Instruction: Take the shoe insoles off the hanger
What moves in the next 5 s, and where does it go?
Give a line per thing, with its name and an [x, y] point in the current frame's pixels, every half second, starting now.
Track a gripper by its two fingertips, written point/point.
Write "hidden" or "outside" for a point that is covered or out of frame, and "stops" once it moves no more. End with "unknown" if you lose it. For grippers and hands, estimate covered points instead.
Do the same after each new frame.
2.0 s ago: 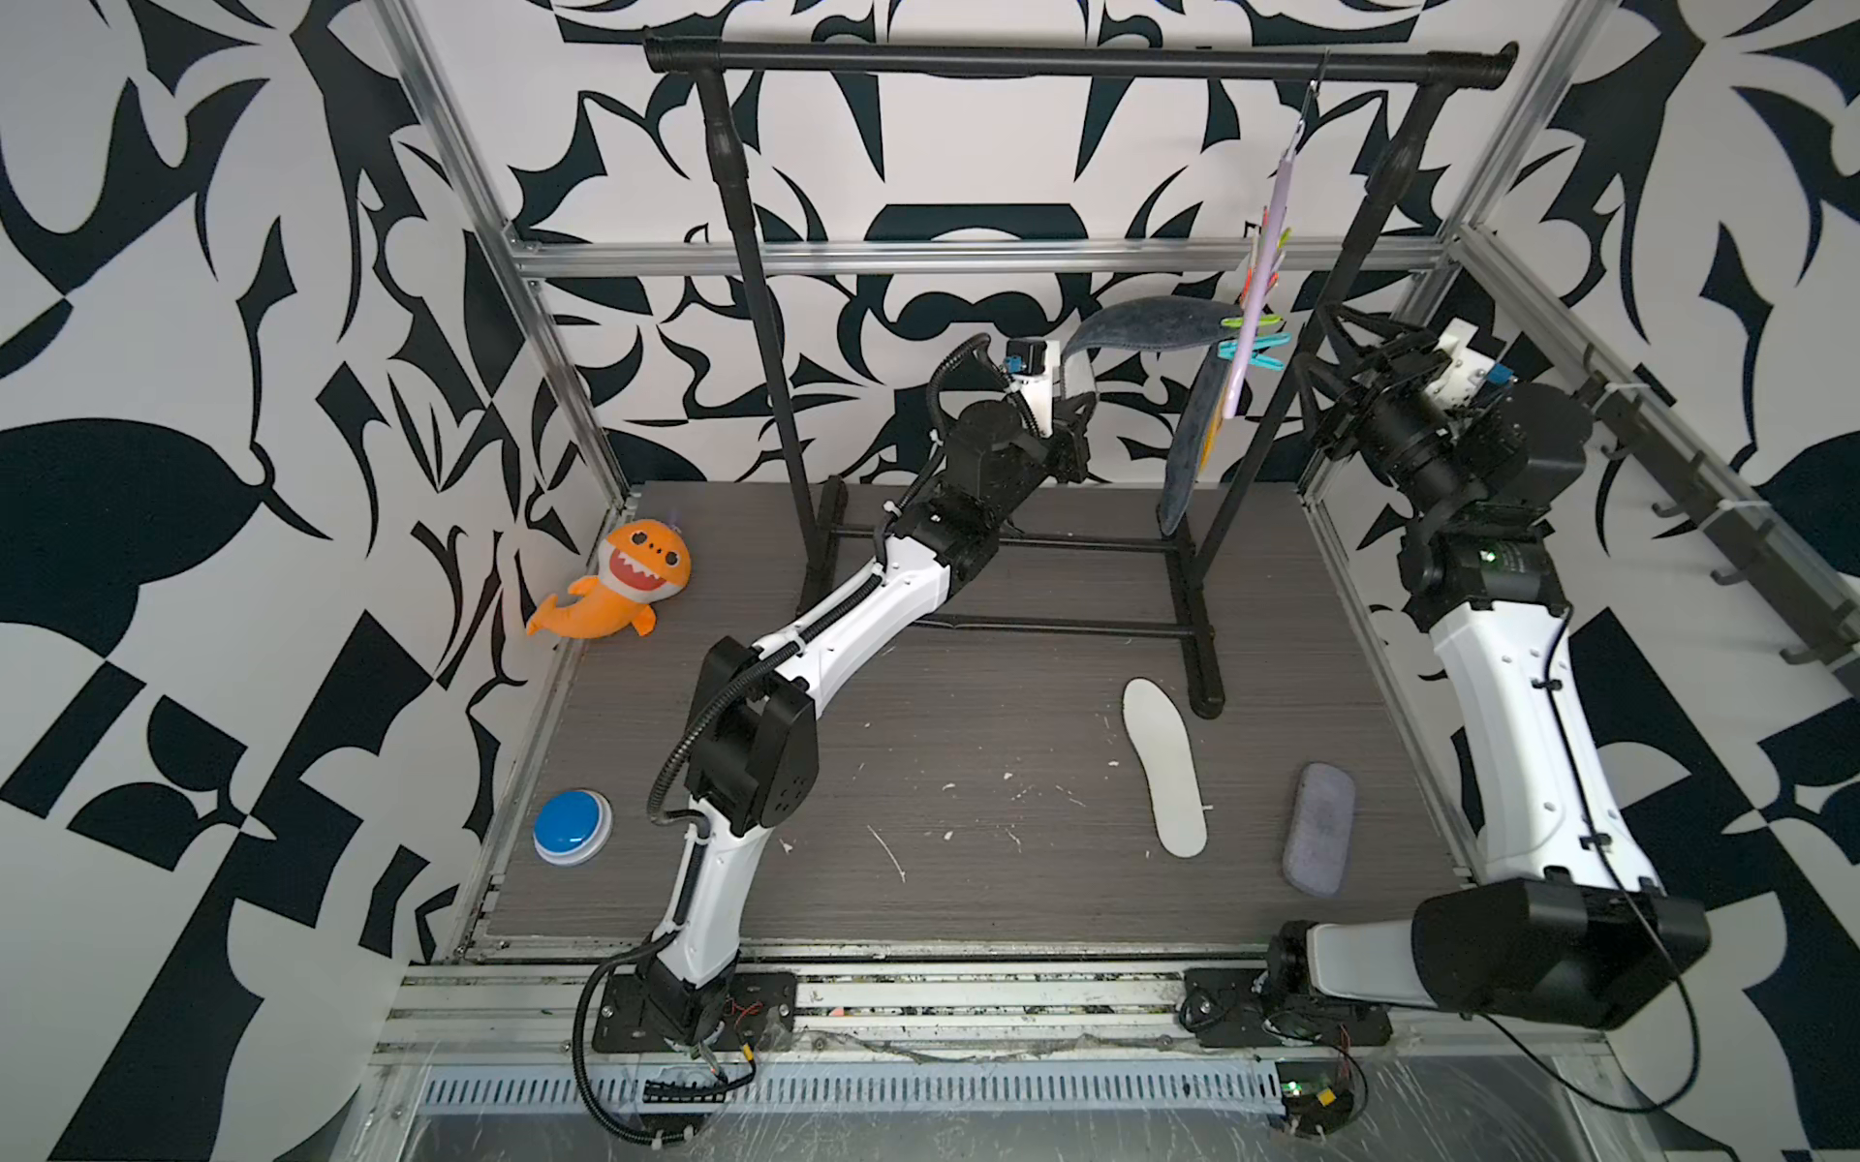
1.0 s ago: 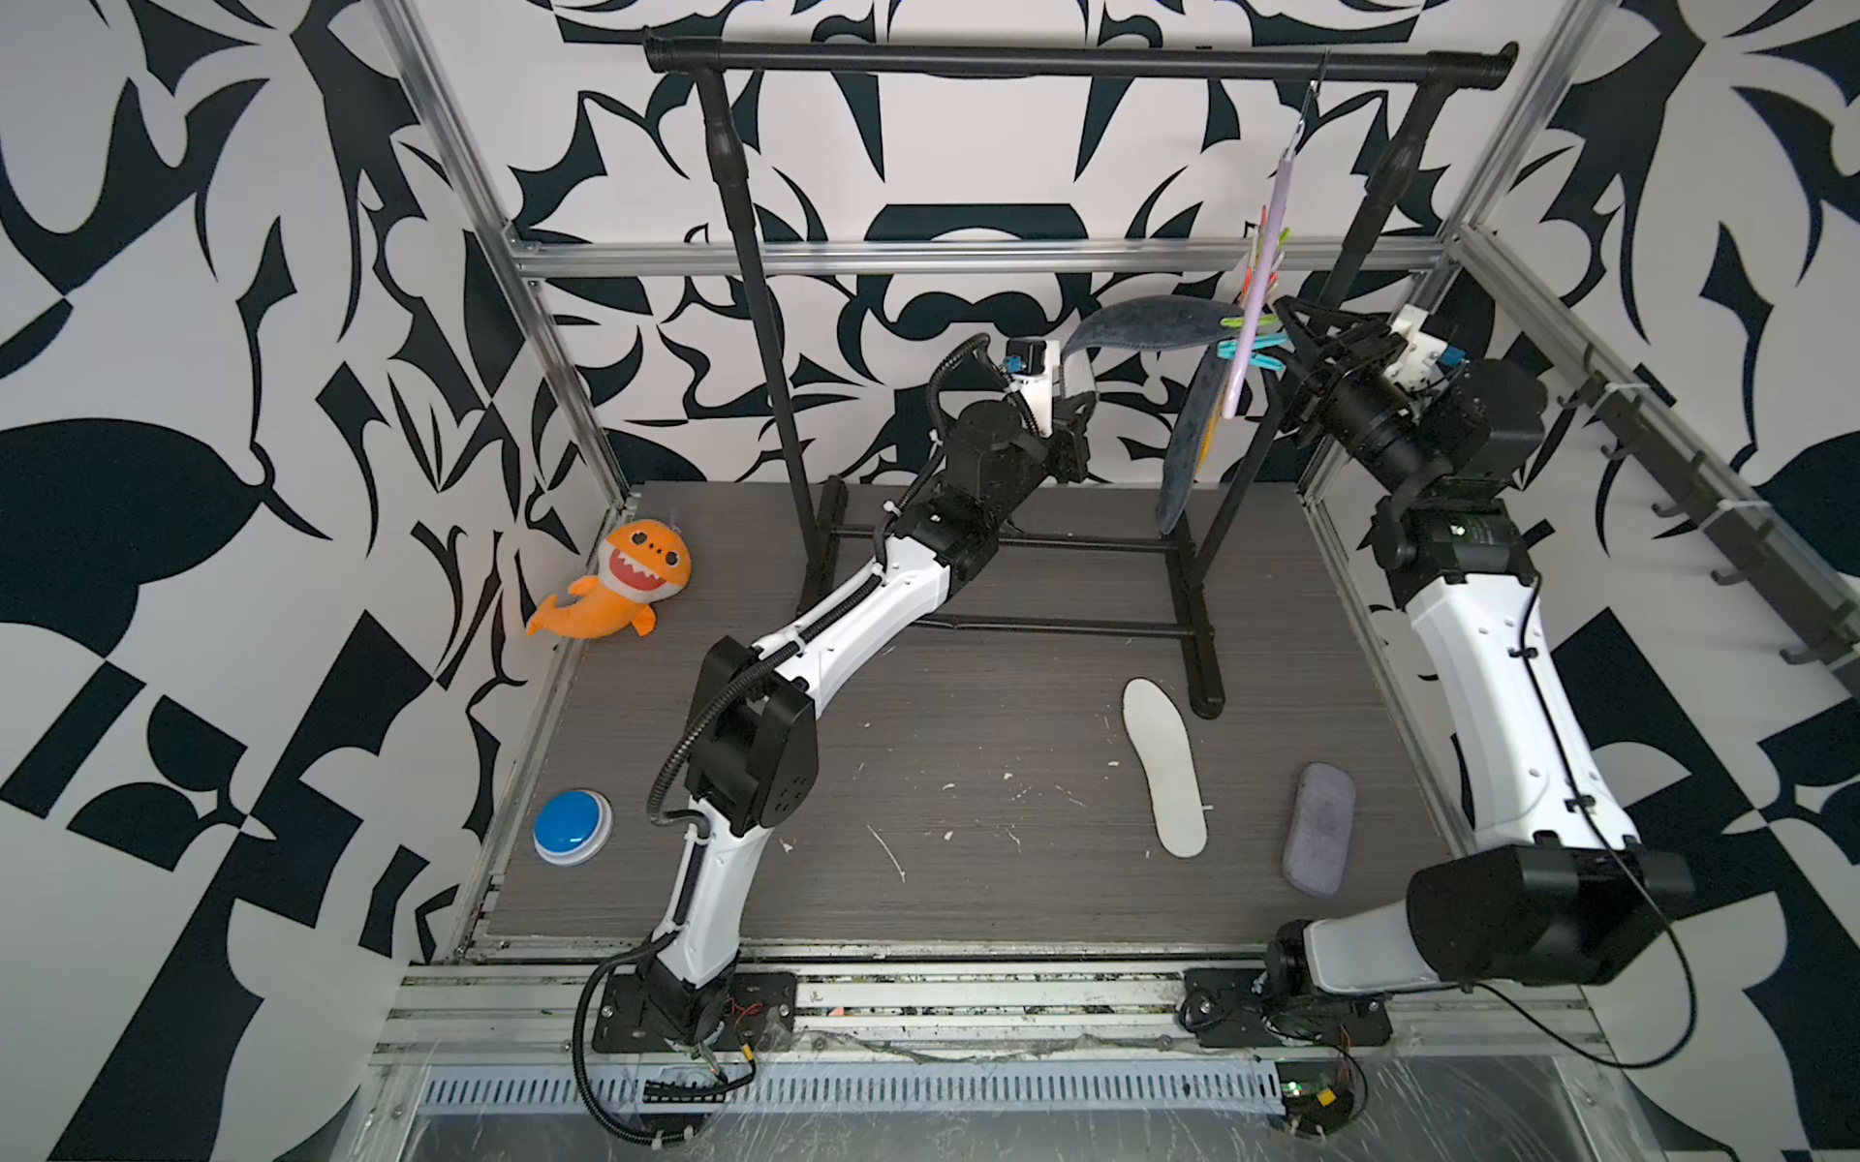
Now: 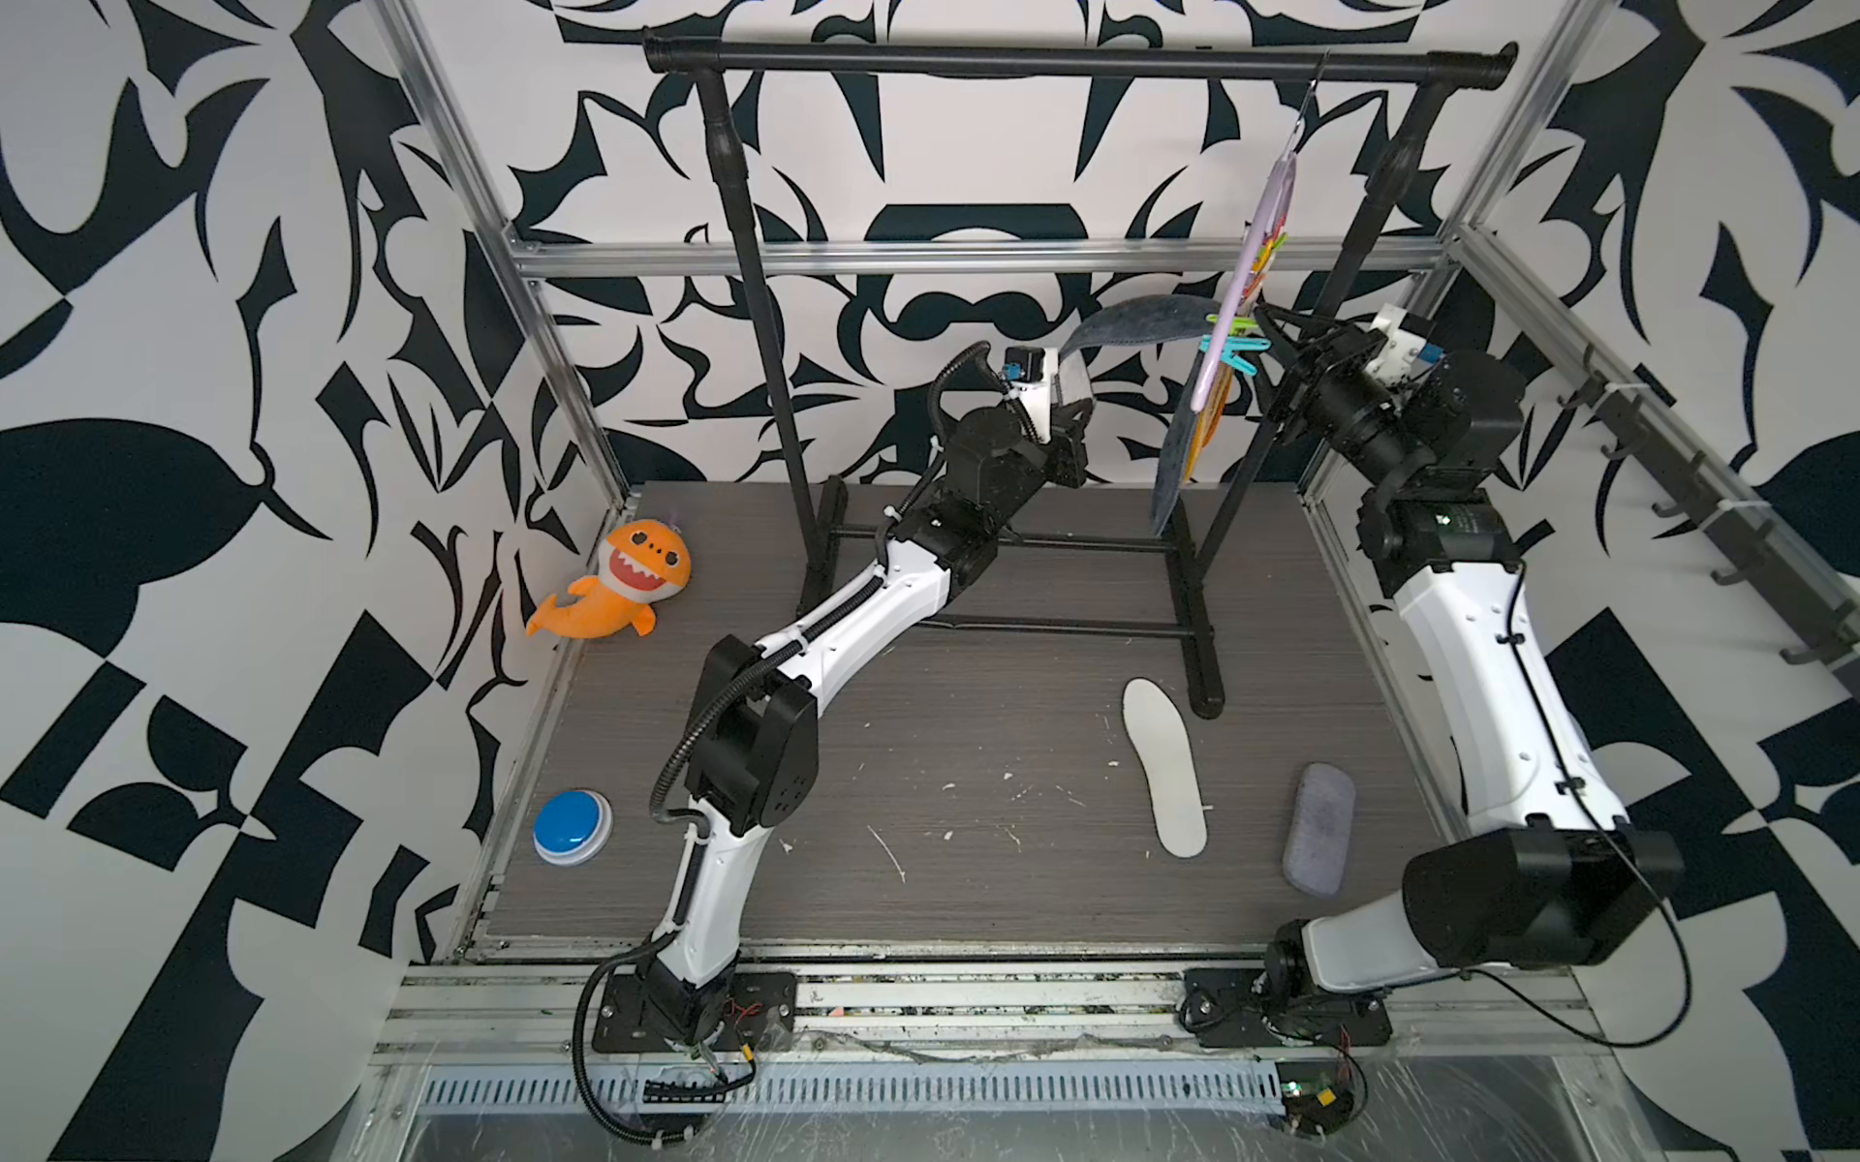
dark grey insole: [1136, 322] [1132, 336] [1116, 353] [1096, 365] [1080, 379] [1091, 388] [1091, 403] [1081, 424] [1075, 479] [1097, 559] [1110, 592]
dark grey insole: [1180, 436] [1175, 433] [1167, 430] [1159, 429] stops
left gripper: [1069, 366]/[1061, 360] [1067, 389]/[1058, 383] [1059, 411]/[1050, 405] [1047, 423]/[1038, 417] [1032, 434]/[1023, 428] [1032, 439]/[1023, 433] [1026, 452]/[1017, 446] [1014, 471]/[1006, 465] [997, 505]/[988, 500] [1017, 551]/[1008, 545] [1026, 572]/[1017, 566]
right gripper: [1258, 305]/[1258, 337] [1252, 310]/[1252, 339] [1239, 308]/[1236, 337] [1228, 308]/[1225, 336] [1219, 305]/[1216, 331] [1204, 301]/[1199, 331] [1211, 302]/[1202, 342] [1235, 308]/[1221, 363] [1282, 413]/[1270, 459] [1226, 523]/[1216, 566] [1182, 588]/[1179, 622]

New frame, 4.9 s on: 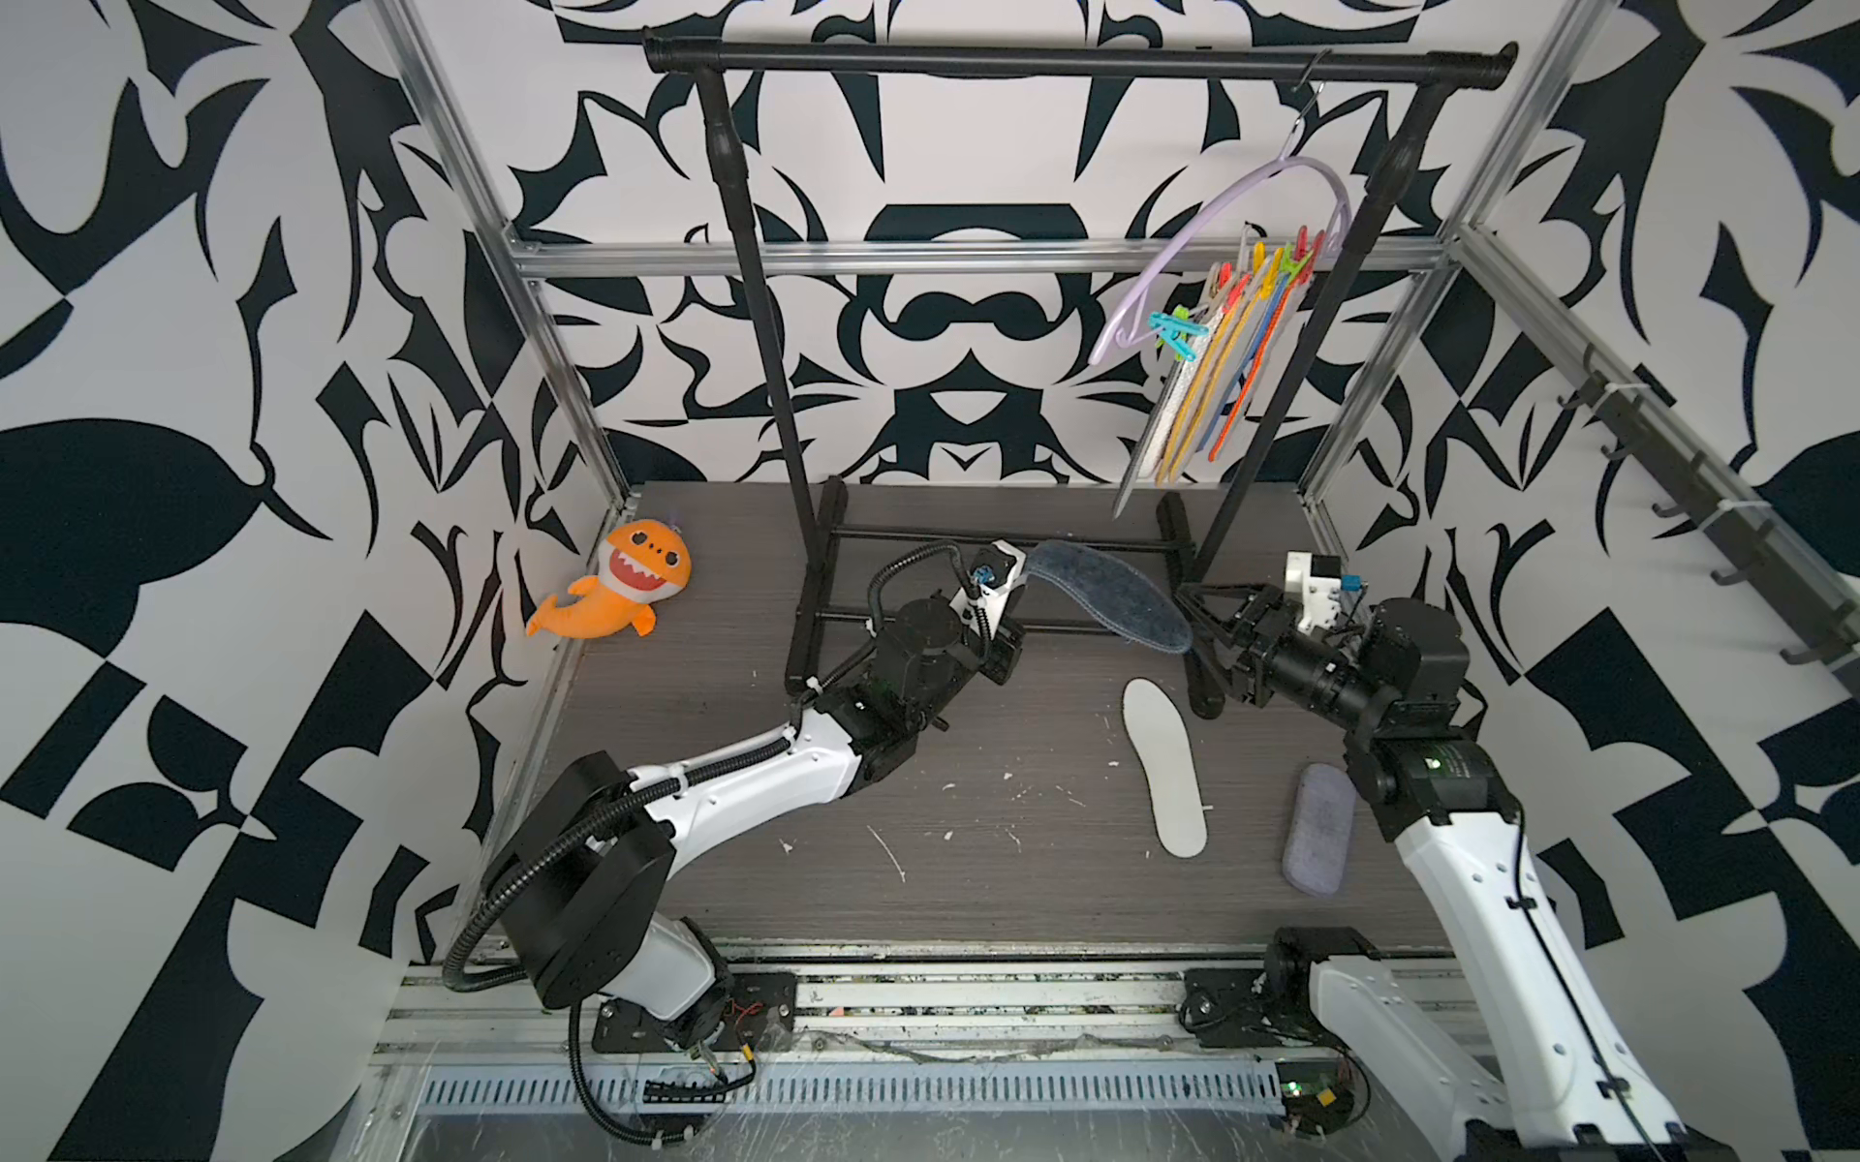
dark grey insole: [1110, 593] [1108, 589] [1103, 594] [1094, 604] [1084, 601] [1065, 599] [1047, 597] [1029, 596] [1031, 682] [1055, 747] [1078, 813]
left gripper: [1026, 572]/[1017, 566] [1026, 570]/[1017, 565] [1022, 591]/[1011, 583] [1006, 626]/[991, 613] [1023, 659]/[1017, 616] [1031, 639]/[1023, 601] [1026, 615]/[1021, 594] [1006, 601]/[1003, 593] [1020, 681]/[1017, 672] [1043, 741]/[1040, 733] [1067, 802]/[1064, 793]
right gripper: [1183, 587]/[1180, 622] [1179, 598]/[1176, 622] [1170, 603]/[1167, 617] [1153, 601]/[1150, 610] [1133, 601]/[1131, 610] [1115, 601]/[1112, 610] [1113, 612]/[1110, 631] [1145, 619]/[1142, 645] [1174, 639]/[1167, 668] [1178, 648]/[1171, 672] [1183, 657]/[1174, 677]

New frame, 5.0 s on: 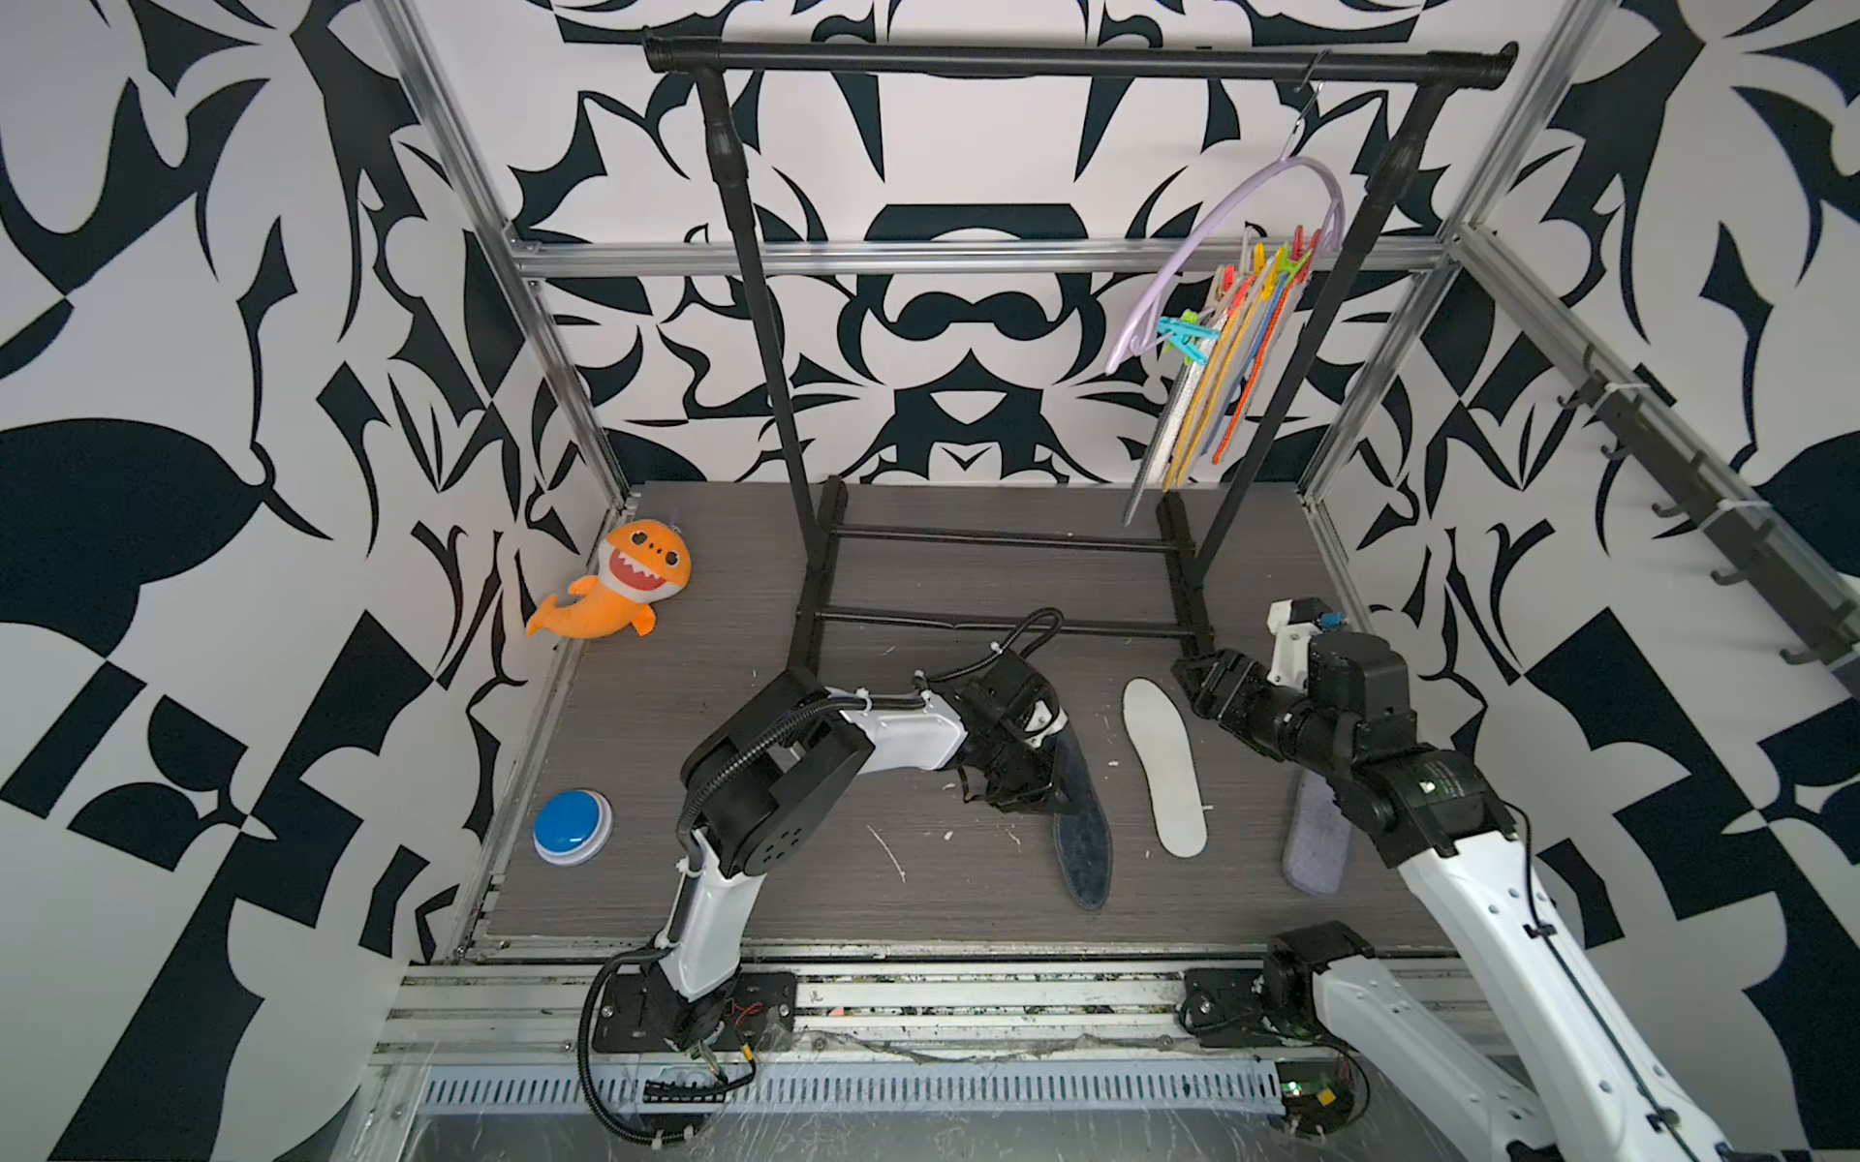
left gripper: [1067, 802]/[1064, 793] [1085, 782]/[1082, 773] [1092, 771]/[1089, 758] [1078, 753]/[1074, 732] [1054, 704]/[1048, 681] [1044, 659]/[1043, 631] [1083, 604]/[1078, 579] [1124, 561]/[1112, 540] [1131, 539]/[1117, 523] [1131, 516]/[1118, 505] [1122, 493]/[1111, 485]
right gripper: [1183, 657]/[1174, 677] [1188, 658]/[1180, 681] [1194, 658]/[1185, 682] [1206, 649]/[1197, 675] [1228, 631]/[1217, 665] [1242, 600]/[1238, 640] [1249, 577]/[1251, 626] stops

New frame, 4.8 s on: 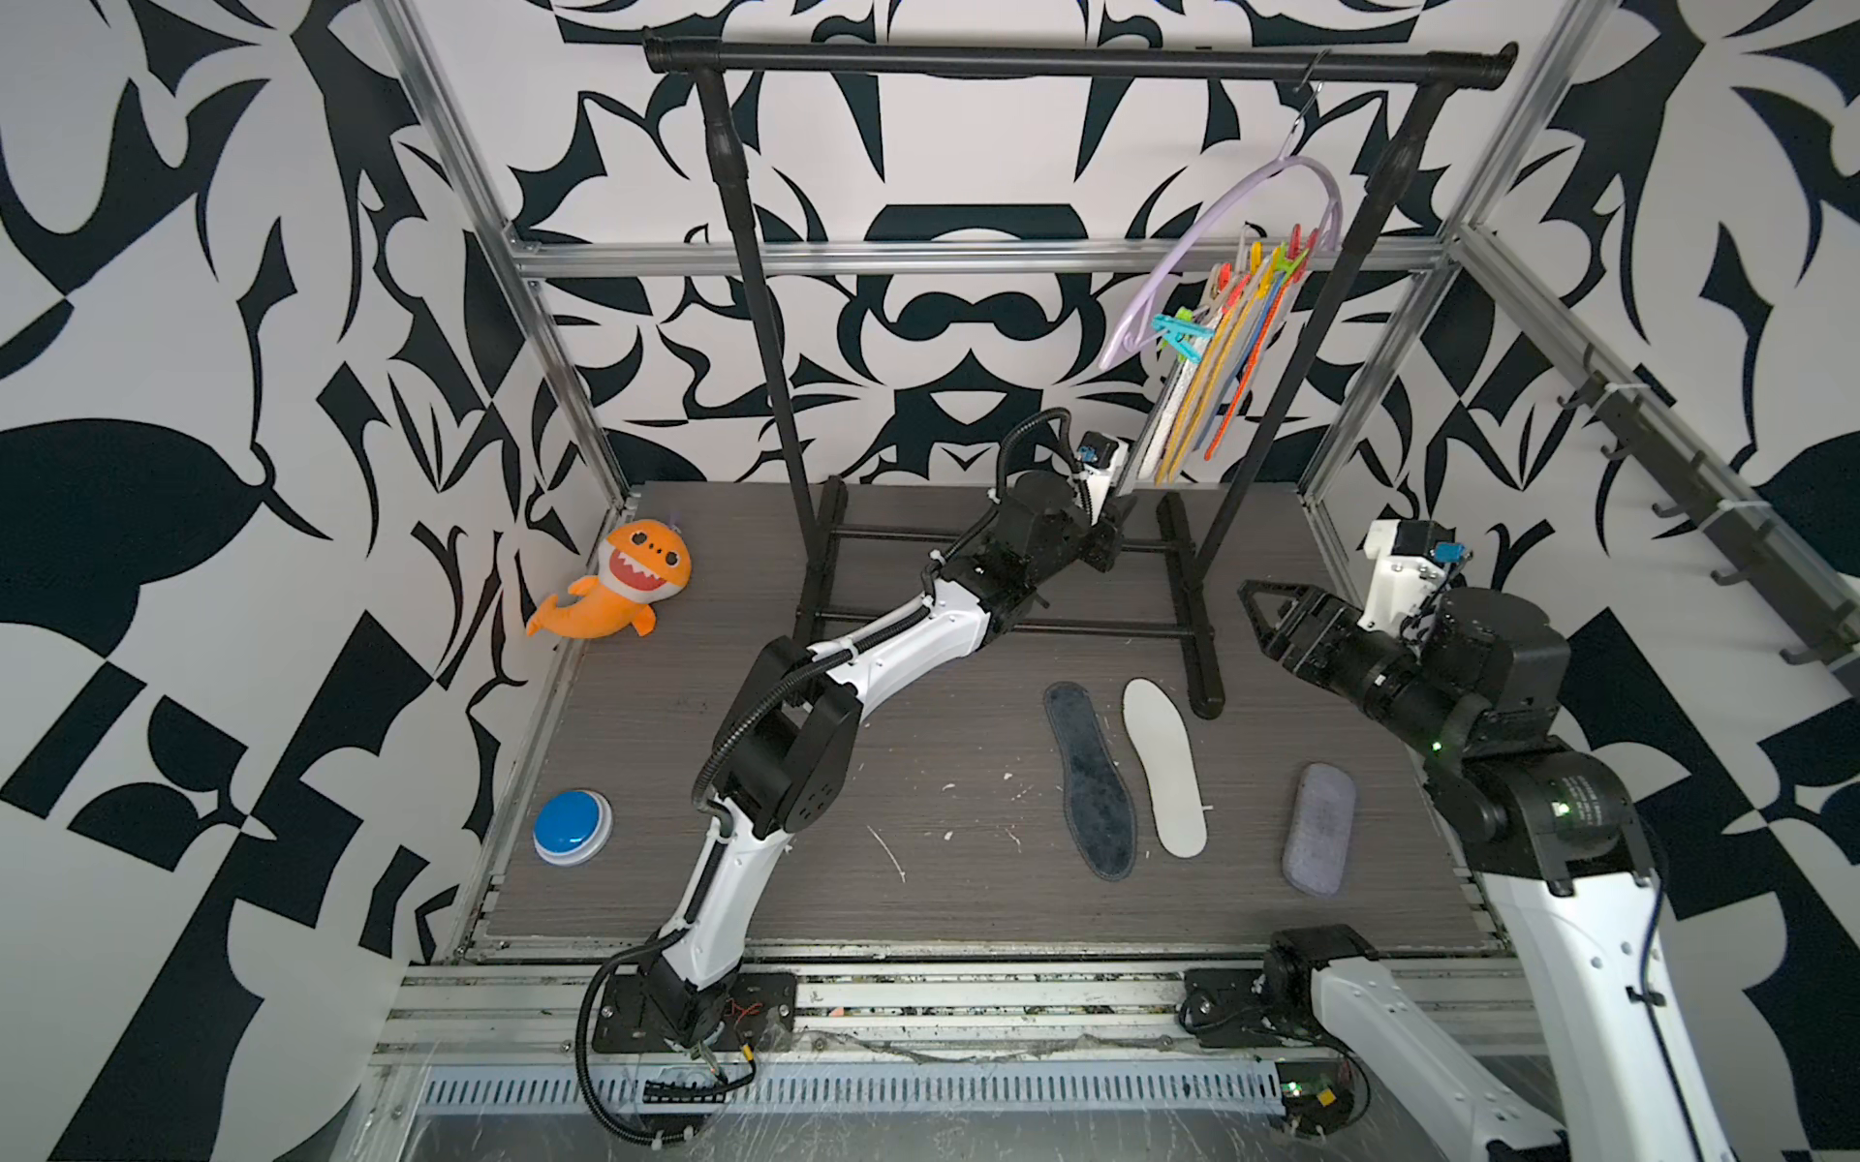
dark grey insole: [1151, 418] [1131, 391] [1135, 356] [1154, 326] [1157, 324] [1158, 323] [1160, 320] [1160, 322] [1157, 320] [1151, 322] [1125, 369]
lilac clip hanger: [1229, 256] [1233, 259] [1251, 272] [1272, 275] [1269, 277] [1268, 278] [1270, 276] [1270, 276] [1267, 276] [1264, 276] [1247, 271]
left gripper: [1131, 503]/[1119, 494] [1109, 479]/[1099, 472] [1094, 456]/[1085, 450] [1091, 433]/[1082, 427] [1090, 431]/[1081, 425] [1092, 430]/[1084, 425] [1096, 427]/[1087, 421] [1099, 427]/[1090, 421] [1099, 430]/[1090, 424] [1099, 430]/[1090, 424] [1082, 449]/[1074, 443]
right gripper: [1244, 584]/[1258, 636] [1244, 546]/[1260, 598] [1270, 486]/[1286, 537] [1334, 404]/[1323, 460] [1364, 347]/[1333, 407] [1349, 324]/[1320, 382] [1322, 311]/[1302, 363] [1311, 317]/[1293, 363] [1299, 314]/[1287, 357] [1290, 314]/[1285, 352] [1262, 306]/[1256, 339]

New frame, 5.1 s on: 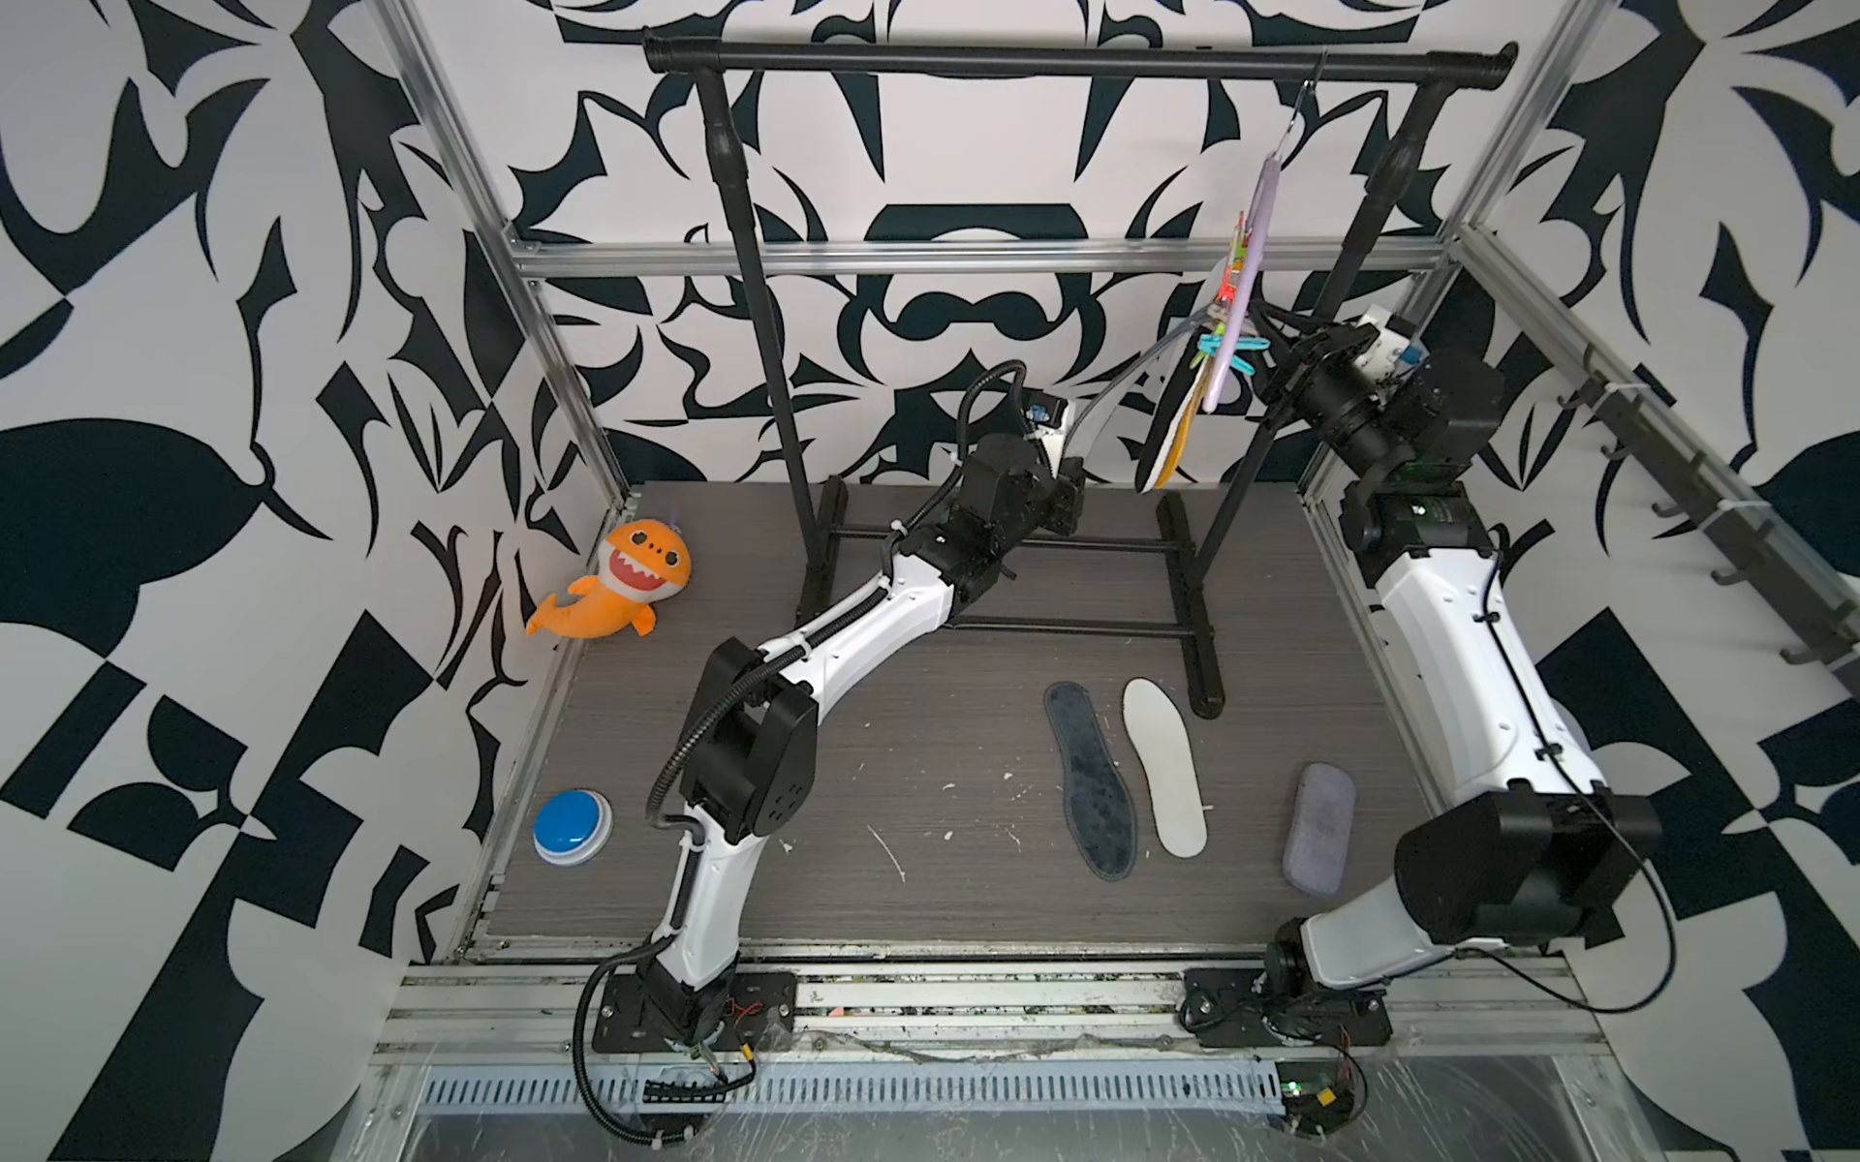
dark grey insole: [1119, 381] [1058, 354] [1056, 354] [1050, 361] [1042, 376] [1023, 398] [988, 433] [971, 491] [1017, 561] stops
left gripper: [1078, 453]/[1069, 447] [1046, 450]/[1038, 444] [1042, 452]/[1034, 446] [1037, 459]/[1028, 453] [1029, 471]/[1021, 466] [1009, 498]/[1000, 492] [976, 529]/[968, 523] [950, 581]/[942, 575] [979, 627]/[971, 622] stops
right gripper: [1255, 305]/[1250, 337] [1232, 296]/[1229, 325] [1218, 296]/[1213, 325] [1218, 296]/[1207, 335] [1235, 298]/[1218, 352] [1294, 346]/[1276, 402] [1293, 439]/[1296, 494] [1250, 543]/[1264, 590] [1078, 625]/[1072, 648] [1050, 610]/[1046, 630] [1022, 596]/[1019, 612]

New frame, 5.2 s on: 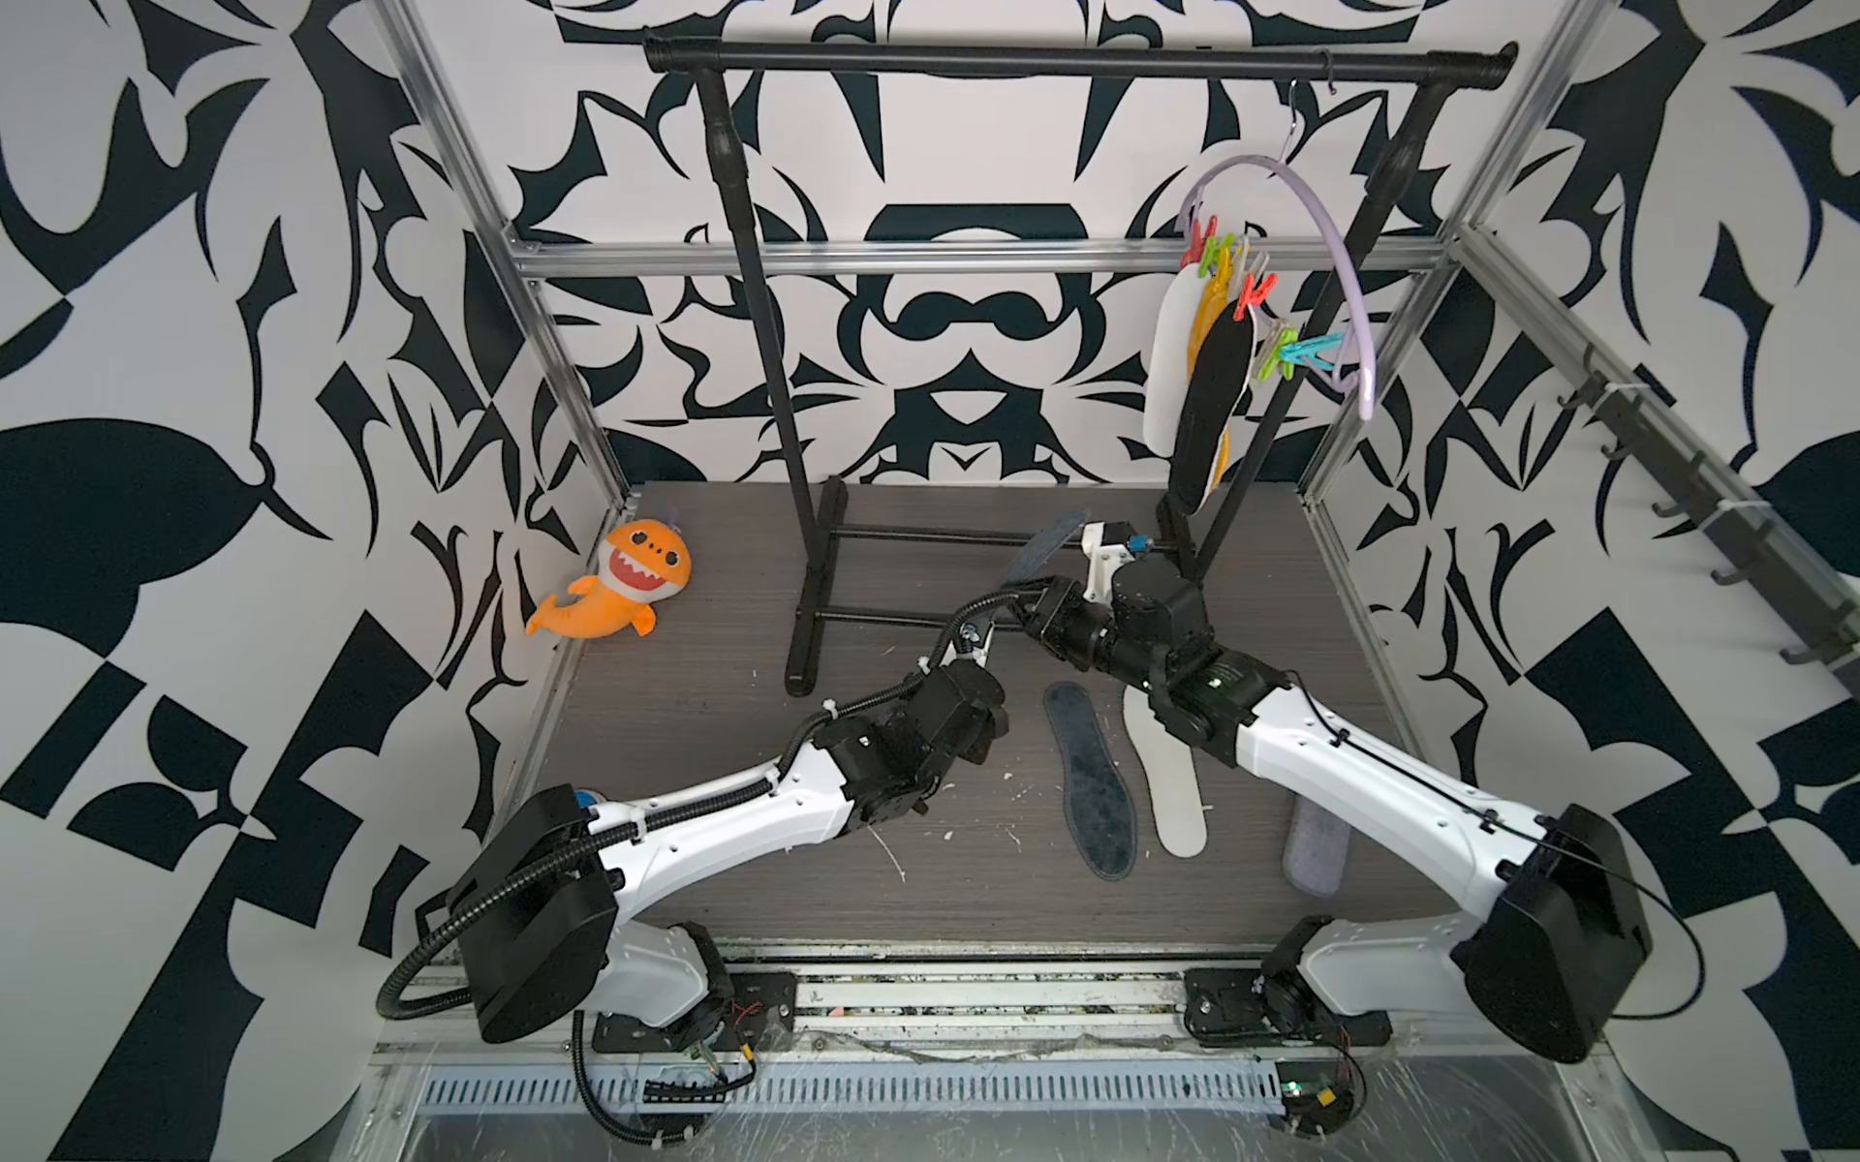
dark grey insole: [1032, 564] [1063, 579] [1100, 612] [1060, 644] [1020, 654] [1013, 656] [994, 662] [991, 662] [985, 706] [998, 731] [1010, 756]
left gripper: [994, 630]/[985, 625] [1014, 672]/[997, 664] [1001, 664]/[980, 647] [1018, 660]/[1005, 633] [1004, 659]/[998, 629] [986, 648]/[980, 625] [979, 648]/[974, 625] [976, 642]/[976, 633] [979, 688]/[979, 680] [991, 710]/[990, 701] [1003, 731]/[1001, 722]
right gripper: [1011, 590]/[1008, 604] [1059, 584]/[1056, 596] [1103, 607]/[1101, 616] [1065, 633]/[1065, 641] [1026, 642]/[1026, 651] [1019, 643]/[1019, 652] [1000, 648]/[1000, 657] [1008, 642]/[1006, 659] [1052, 636]/[1049, 662] [1088, 643]/[1086, 671] [1124, 650]/[1123, 680]

